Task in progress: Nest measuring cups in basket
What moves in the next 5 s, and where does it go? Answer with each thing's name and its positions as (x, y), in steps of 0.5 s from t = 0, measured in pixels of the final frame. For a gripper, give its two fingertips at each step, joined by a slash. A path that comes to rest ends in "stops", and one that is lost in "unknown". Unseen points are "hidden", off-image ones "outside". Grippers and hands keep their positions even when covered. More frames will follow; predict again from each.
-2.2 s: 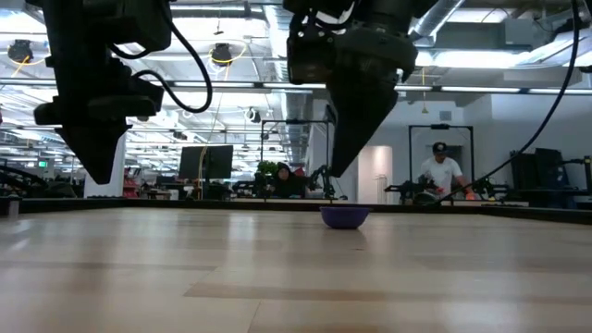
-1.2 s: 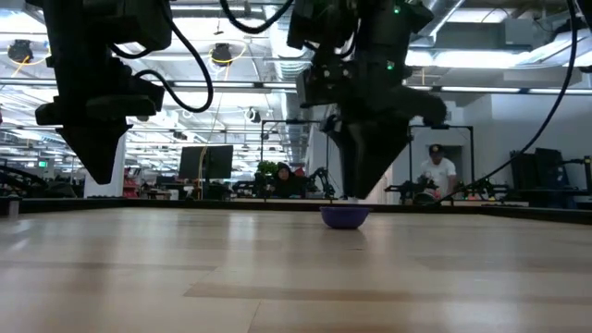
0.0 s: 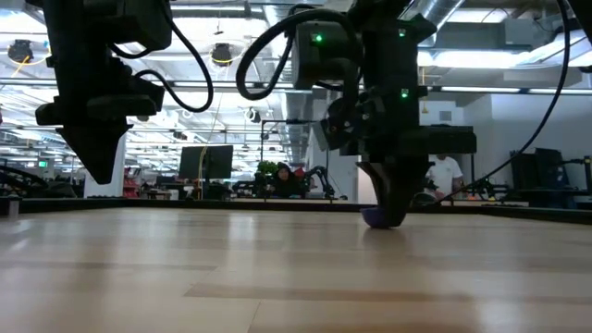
purple measuring cup: (383, 216) (412, 189) hidden hidden hidden hidden hidden hidden hidden hidden hidden
robot's left gripper: (105, 183)/(105, 183) (106, 184)/(106, 184) (106, 184)/(106, 184) (106, 183)/(106, 183) (108, 183)/(108, 183) (110, 183)/(110, 183) (112, 182)/(112, 182) stops
robot's right gripper: (402, 231)/(399, 230) (424, 181)/(420, 181) (517, 93)/(509, 96) outside outside outside outside outside outside outside outside

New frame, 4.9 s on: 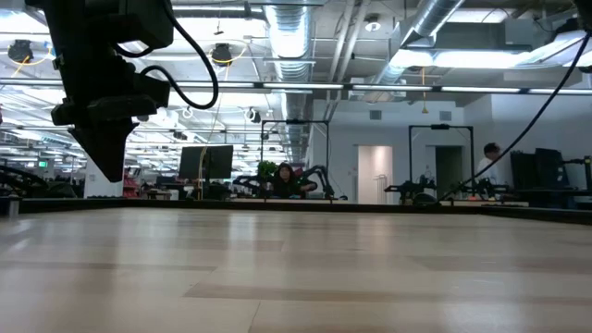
robot's left gripper: (116, 181)/(116, 181) (117, 181)/(117, 181) (117, 181)/(117, 181) (118, 181)/(118, 181) (118, 181)/(118, 181) (121, 179)/(121, 179) (128, 180)/(128, 180) (301, 180)/(301, 180) (541, 168)/(541, 168) outside (551, 188)/(551, 188)

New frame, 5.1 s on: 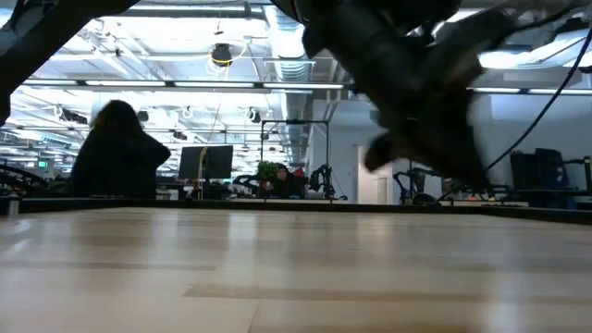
robot's left gripper: (500, 189)/(500, 189) (301, 128)/(301, 128) (217, 54)/(217, 54) (174, 66)/(174, 66) (184, 47)/(184, 47) (191, 72)/(191, 72) (179, 107)/(179, 107) (173, 92)/(173, 92) (161, 138)/(161, 138) (159, 143)/(159, 143) (154, 83)/(154, 83)
robot's right gripper: outside outside outside outside outside outside/(545, 7) (534, 21)/(523, 28) (513, 43)/(504, 50) (506, 50)/(498, 55) (501, 56)/(494, 62) (501, 57)/(494, 63)

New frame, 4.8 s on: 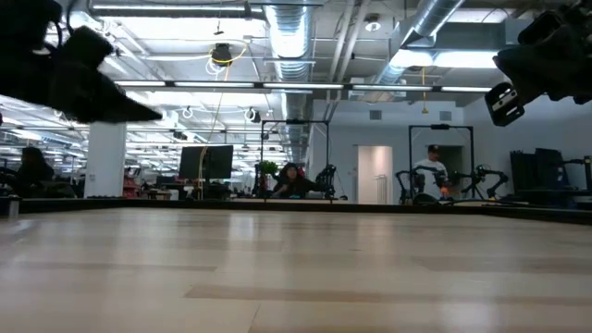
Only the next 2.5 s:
robot's left gripper: (161, 123)/(161, 123) (147, 71)/(147, 71) stops

